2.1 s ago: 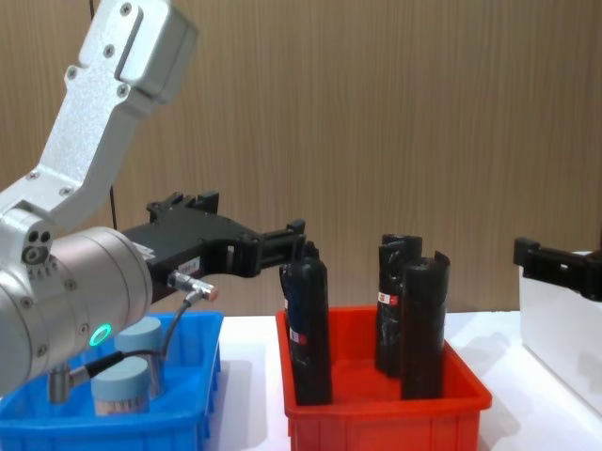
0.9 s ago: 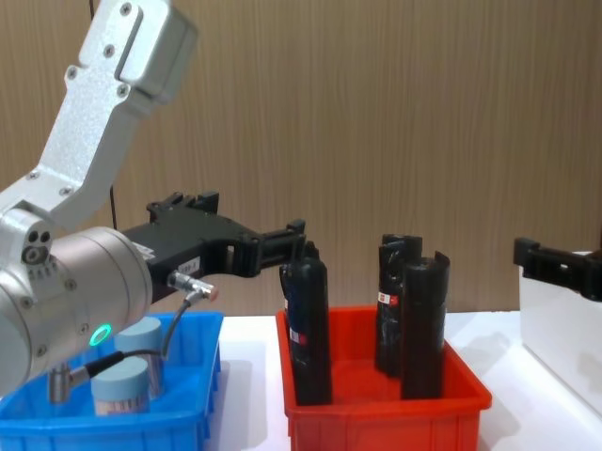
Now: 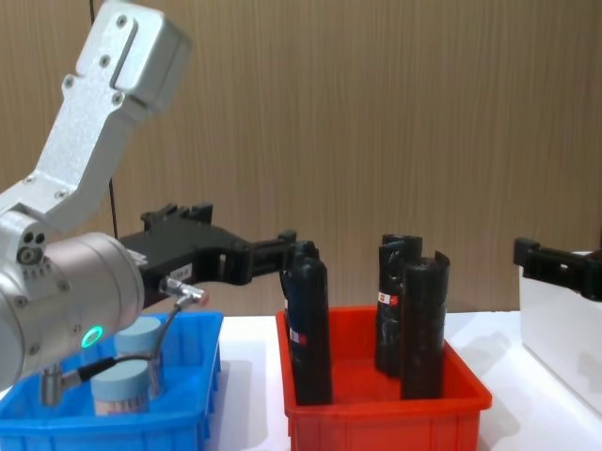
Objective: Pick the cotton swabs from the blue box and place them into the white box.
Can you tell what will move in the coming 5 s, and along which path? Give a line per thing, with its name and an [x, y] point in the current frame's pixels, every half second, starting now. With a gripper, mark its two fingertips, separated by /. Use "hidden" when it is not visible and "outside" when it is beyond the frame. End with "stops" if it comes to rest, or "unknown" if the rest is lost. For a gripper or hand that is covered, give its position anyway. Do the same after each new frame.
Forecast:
cotton swab jar with blue lid: [121, 398] [121, 398] [121, 398] [121, 398] [121, 398] [122, 393] [144, 364] [199, 308] [255, 252] [301, 227] [341, 223]
left gripper: [205, 215]/[290, 245] [169, 266]/[251, 290] [102, 313]/[185, 326] [79, 340]/[159, 347] [86, 356]/[157, 361] [94, 360]/[154, 365] [121, 327]/[174, 334] [177, 266]/[228, 273] [233, 206]/[282, 213] [288, 179]/[329, 185] [342, 176]/[370, 179]

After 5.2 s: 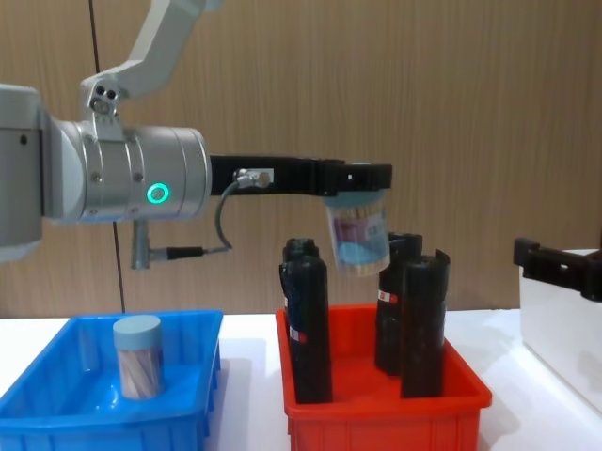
cotton swab jar with blue lid: [357, 221] [366, 218] [367, 218] [368, 217] [369, 217] [369, 217] [369, 217] [369, 217] [374, 232] [381, 251] [392, 255]
left gripper: [364, 175]/[387, 177] [374, 173]/[395, 175] [376, 173]/[396, 174] [377, 173]/[397, 174] [377, 173]/[398, 174] [377, 173]/[398, 174] [377, 173]/[398, 174] [377, 173]/[398, 174] [368, 173]/[401, 175] [357, 173]/[406, 176] [355, 173]/[406, 176]
right gripper: [520, 252]/[600, 234] [498, 256]/[581, 236] [459, 260]/[534, 236] [420, 264]/[487, 237] [389, 261]/[451, 235] [363, 253]/[423, 232] [348, 256]/[405, 236] [345, 253]/[391, 238] [346, 248]/[383, 236] [346, 244]/[377, 234] [357, 243]/[387, 233]

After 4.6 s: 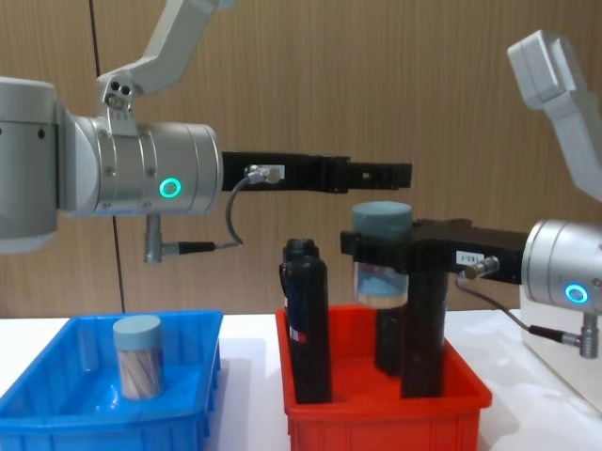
cotton swab jar with blue lid: [382, 255] [394, 255] [441, 251] [528, 237] [590, 233] hidden hidden hidden hidden hidden hidden
left gripper: [355, 173]/[406, 176] [355, 173]/[406, 176] [355, 173]/[406, 176] [355, 173]/[406, 176] [355, 173]/[406, 176] [355, 173]/[406, 176] [355, 173]/[406, 176] [342, 177]/[398, 184] [320, 185]/[384, 198] [292, 191]/[365, 211] [257, 196]/[336, 222]
right gripper: [346, 243]/[375, 233] [359, 243]/[389, 233] [408, 241]/[438, 232] [493, 227]/[528, 219] [575, 224]/[591, 216] outside outside outside outside outside outside

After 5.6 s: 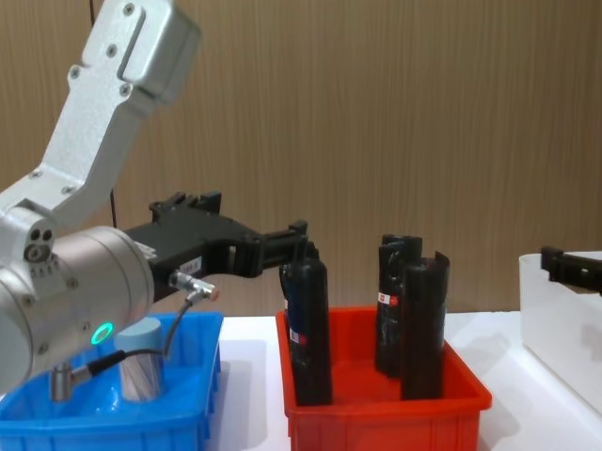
right gripper: [546, 259]/[600, 242] [529, 255]/[600, 238] [518, 254]/[600, 236] [514, 258]/[596, 240] [510, 262]/[592, 243] [480, 274]/[551, 253] [445, 285]/[506, 263] [431, 283]/[489, 265] [424, 283]/[480, 268] [419, 285]/[473, 271] [408, 283]/[456, 271]

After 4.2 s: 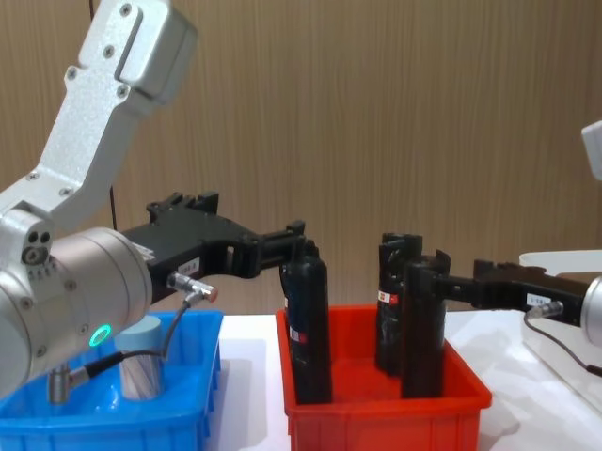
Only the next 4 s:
black garbage bag roll: [424, 333] [422, 332] [416, 332] [410, 332] [408, 319] [437, 265] hidden hidden hidden
right gripper: [423, 284]/[479, 270] [416, 285]/[469, 272] [402, 281]/[445, 269] [386, 275]/[416, 266] [382, 257]/[408, 249] [415, 198]/[442, 191] outside outside outside

